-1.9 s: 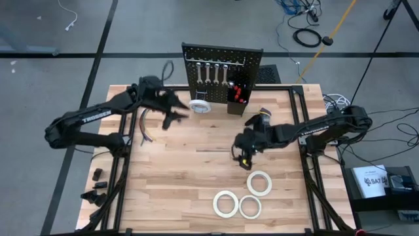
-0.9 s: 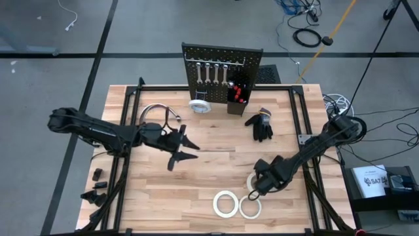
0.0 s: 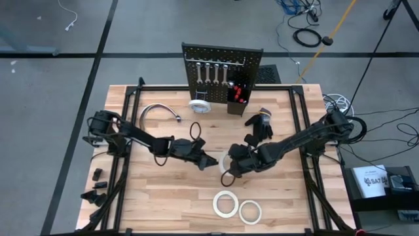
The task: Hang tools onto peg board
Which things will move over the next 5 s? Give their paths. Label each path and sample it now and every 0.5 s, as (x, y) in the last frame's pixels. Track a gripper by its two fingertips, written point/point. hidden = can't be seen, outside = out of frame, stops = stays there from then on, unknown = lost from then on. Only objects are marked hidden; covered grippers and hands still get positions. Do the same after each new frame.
white tape roll: (230, 163) (229, 161) (227, 156) (225, 151) (215, 138) (205, 125) (197, 115) (197, 111) stops
robot's left gripper: (216, 160)/(218, 163) (218, 156)/(220, 158) (217, 154)/(219, 156) (217, 152)/(218, 153) (213, 142)/(213, 143) (190, 124)/(190, 126) (189, 116)/(190, 118) (189, 110)/(189, 112) (184, 102)/(187, 107) (181, 96)/(184, 102) (196, 112)/(196, 112)
robot's right gripper: (232, 153)/(234, 151) (233, 150)/(234, 147) (228, 142)/(230, 140) (228, 145)/(231, 140) (234, 149)/(240, 138) (239, 148)/(246, 137) stops

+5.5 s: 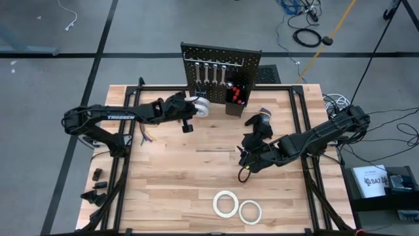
white tape roll: (198, 109) (199, 104) (200, 100) stops
white tape roll: (226, 204) (226, 204) (226, 204) (226, 204) (226, 204) (226, 204) (216, 190) (209, 184) (209, 181) (208, 180) (204, 169)
robot's left gripper: (198, 110)/(198, 111) (196, 103)/(196, 103) (197, 97)/(197, 97) (193, 115)/(193, 115) (190, 159)/(190, 159) (198, 166)/(198, 167) (201, 166)/(202, 168) (201, 169)/(203, 170) (201, 171)/(203, 172) (200, 176)/(201, 178) (200, 172)/(200, 173)
robot's right gripper: (238, 145)/(244, 135) (238, 145)/(244, 135) (237, 145)/(244, 135) (232, 161)/(236, 150) (228, 195)/(229, 183) (228, 194)/(229, 188) (215, 174)/(216, 172) (210, 172)/(211, 169) (209, 167)/(209, 165) (207, 166)/(208, 163) (211, 168)/(211, 158)

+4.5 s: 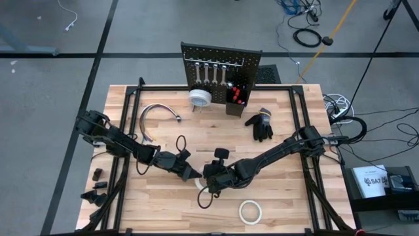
white tape roll: (208, 180) (204, 169) (198, 139) (196, 114) (196, 111) (198, 108) (199, 107) (199, 107) (199, 104) stops
robot's left gripper: (200, 176)/(201, 178) (200, 172)/(200, 173) (191, 130)/(191, 133) (188, 114)/(188, 116) (189, 108)/(189, 111) (189, 102)/(190, 108) (183, 98)/(185, 105) (195, 107)/(196, 108) (198, 105)/(198, 105) (198, 97)/(198, 97) (192, 114)/(192, 114)
robot's right gripper: (207, 166)/(208, 163) (211, 168)/(211, 158) (219, 150)/(220, 141) (216, 141)/(217, 131) (216, 136)/(217, 127) (218, 141)/(220, 132) (220, 146)/(222, 137) (221, 144)/(223, 135) (221, 144)/(223, 135) (222, 147)/(223, 138) (227, 175)/(227, 165)

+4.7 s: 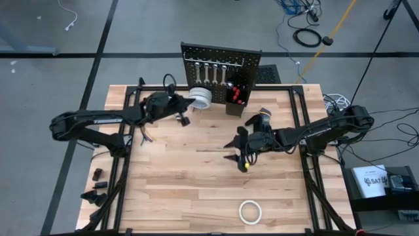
thin white tape roll: (250, 212) (250, 212) (250, 212) (250, 212) (245, 202) (227, 184) (218, 175) (219, 175) stops
robot's left gripper: (195, 99)/(195, 99) (191, 131)/(191, 131) (189, 157)/(189, 157) (198, 170)/(198, 170) (198, 169)/(198, 170) (201, 168)/(202, 170) (209, 171)/(210, 174) (210, 168)/(212, 170) (211, 169)/(213, 170) stops
robot's right gripper: (223, 156)/(224, 147) (231, 185)/(231, 176) (246, 205)/(247, 195) (250, 207)/(252, 198) (252, 200)/(252, 198) (226, 172)/(226, 170) (218, 163)/(218, 161) (220, 165)/(220, 164) (221, 166)/(221, 165) (222, 171)/(222, 169) (220, 167)/(220, 165)

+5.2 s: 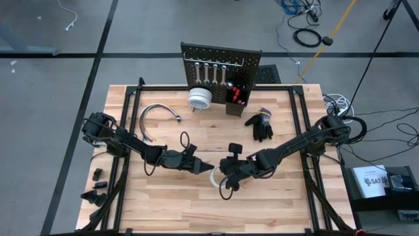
thin white tape roll: (221, 176) (220, 172) (219, 168) (217, 165) (207, 142) (198, 120) (196, 112) stops
robot's left gripper: (213, 167)/(214, 168) (212, 167)/(213, 168) (211, 168)/(213, 169) (210, 165)/(211, 166) (198, 140)/(199, 142) (190, 117)/(191, 119) (189, 112)/(190, 114) (187, 105)/(189, 109) (185, 107)/(187, 112) (175, 98)/(178, 104) (184, 106)/(186, 112)
robot's right gripper: (220, 165)/(220, 164) (219, 159)/(219, 157) (219, 157)/(219, 155) (220, 160)/(222, 154) (236, 156)/(238, 149) (234, 150)/(235, 144) (230, 147)/(232, 140) (229, 151)/(231, 144) (231, 152)/(233, 145) stops

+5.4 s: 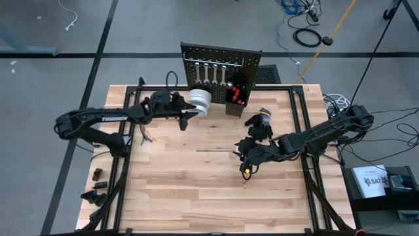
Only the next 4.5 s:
robot's left gripper: (196, 107)/(198, 113) (195, 104)/(197, 110) (192, 99)/(195, 105) (180, 80)/(184, 85) (181, 68)/(183, 70) (190, 75)/(190, 76) (194, 83)/(194, 83) (180, 77)/(180, 77) (180, 108)/(180, 108) (180, 133)/(180, 133)
robot's right gripper: (233, 151)/(235, 145) (233, 151)/(235, 144) (233, 151)/(235, 144) (234, 152)/(236, 145) (235, 151)/(237, 144) (235, 151)/(237, 144) (235, 151)/(237, 145) (244, 146)/(246, 140) (252, 147)/(252, 140) (257, 142)/(257, 142)

